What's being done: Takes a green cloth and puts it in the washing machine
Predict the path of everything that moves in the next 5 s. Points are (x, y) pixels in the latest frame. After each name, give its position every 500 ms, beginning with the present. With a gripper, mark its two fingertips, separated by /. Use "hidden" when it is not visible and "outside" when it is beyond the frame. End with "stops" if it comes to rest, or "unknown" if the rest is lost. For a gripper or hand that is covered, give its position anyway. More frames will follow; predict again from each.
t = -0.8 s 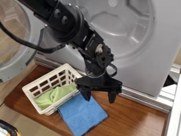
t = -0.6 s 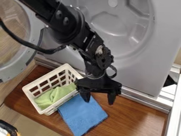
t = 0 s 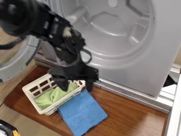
green cloth: (56, 96) (56, 96) (56, 96) (56, 96) (56, 97) (57, 96) (63, 85) (69, 74) (85, 52) (102, 40) (110, 41)
white plastic basket: (54, 89) (54, 89) (54, 89) (54, 89) (54, 90) (54, 91) (54, 92) stops
black robot gripper: (65, 91)/(90, 91) (43, 85)/(67, 81) (37, 87)/(60, 84) (40, 97)/(60, 93) (43, 100)/(59, 97) (49, 98)/(57, 98) (56, 83)/(64, 84) (63, 69)/(71, 71) (77, 46)/(86, 49) (93, 36)/(102, 38) (102, 38)/(110, 40)

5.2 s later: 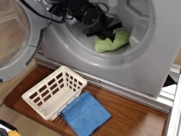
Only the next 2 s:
green cloth: (112, 42) (113, 45) stops
black robot gripper: (104, 39)/(113, 41) (102, 46)/(118, 42) (102, 44)/(121, 39) (91, 55)/(113, 51) (85, 61)/(108, 59)

